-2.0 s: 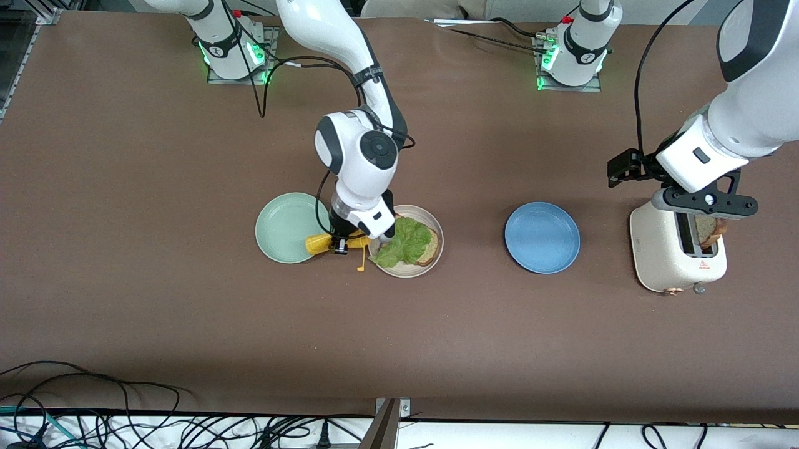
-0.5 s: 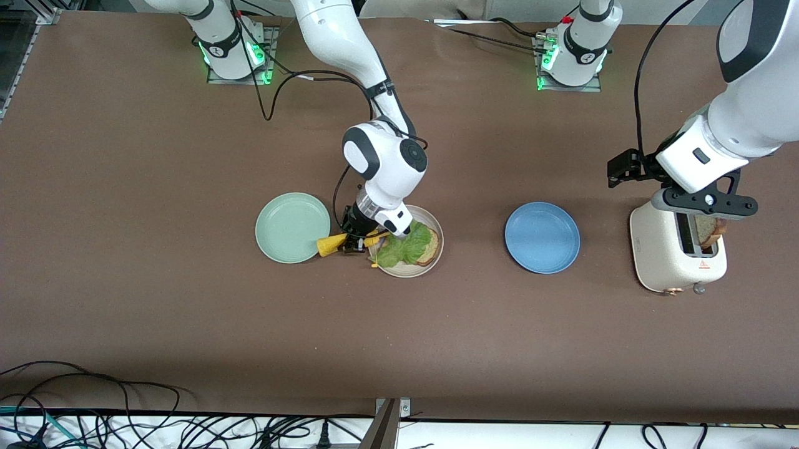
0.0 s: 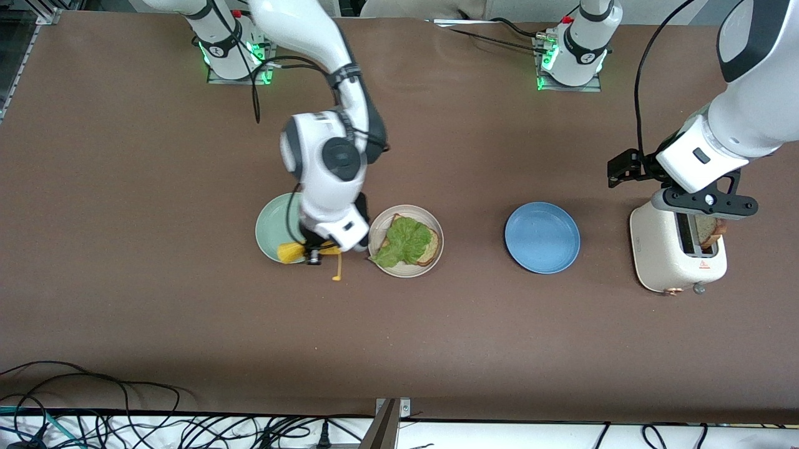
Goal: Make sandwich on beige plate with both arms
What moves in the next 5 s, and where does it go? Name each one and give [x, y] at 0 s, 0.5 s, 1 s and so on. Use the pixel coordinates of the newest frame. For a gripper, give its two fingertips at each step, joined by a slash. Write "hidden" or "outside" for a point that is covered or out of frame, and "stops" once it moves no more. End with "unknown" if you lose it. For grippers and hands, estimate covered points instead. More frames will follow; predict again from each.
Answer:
yellow mustard bottle: [306, 252] [264, 253] [236, 239] [209, 226] [190, 217] stops
toasted bread slice: [708, 227] [708, 227] [708, 227] [708, 227] [708, 227] [708, 227] [712, 223] [724, 211] [663, 204] [560, 202] [456, 200]
robot's left gripper: [612, 182]/[660, 189] [617, 183]/[665, 189] [664, 191]/[712, 192] [700, 212]/[748, 212] [701, 220]/[743, 220] [693, 222]/[721, 221] [712, 221]/[717, 221] [737, 207]/[742, 208] [668, 196]/[673, 198] [524, 175]/[527, 177] [459, 196]/[462, 197]
robot's right gripper: [306, 255]/[306, 250] [253, 263]/[253, 258] [219, 255]/[220, 250] [193, 230]/[194, 225] [204, 220]/[204, 215] [205, 218]/[206, 214] [206, 220]/[207, 213] [200, 231]/[204, 202] [171, 231]/[178, 200] [122, 249]/[128, 213] [92, 258]/[100, 218]

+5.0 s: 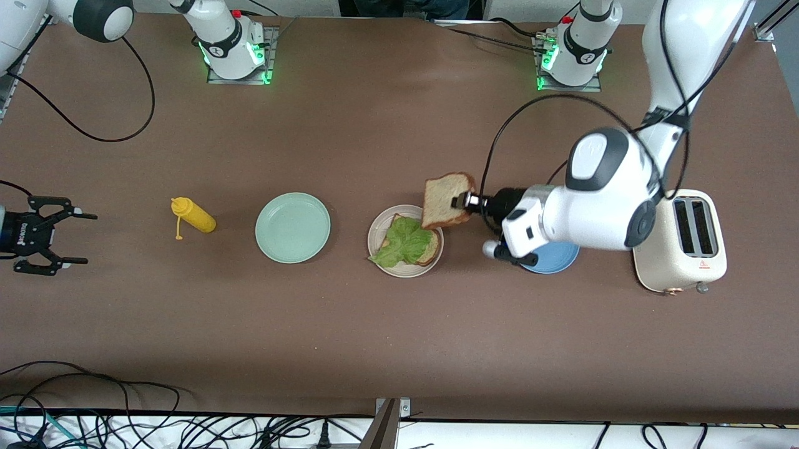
toasted bread slice: [448, 200] [429, 212] [411, 225] [402, 233] stops
robot's left gripper: [455, 200]/[457, 201] [426, 230]/[428, 231] [413, 235]/[415, 235] [409, 234]/[418, 239] [423, 241]/[439, 253] [449, 246]/[468, 261] [492, 234]/[522, 251] [553, 212]/[595, 227] [613, 170]/[661, 181] [626, 156]/[675, 163] [641, 145]/[695, 151]
robot's right gripper: [90, 258]/[98, 218] [62, 238]/[83, 199] [70, 203]/[112, 179] [83, 185]/[133, 179] [95, 182]/[143, 179] [89, 183]/[137, 182] [85, 187]/[133, 187] [75, 192]/[125, 192] [63, 197]/[114, 197] [56, 196]/[108, 197] [45, 195]/[98, 196]

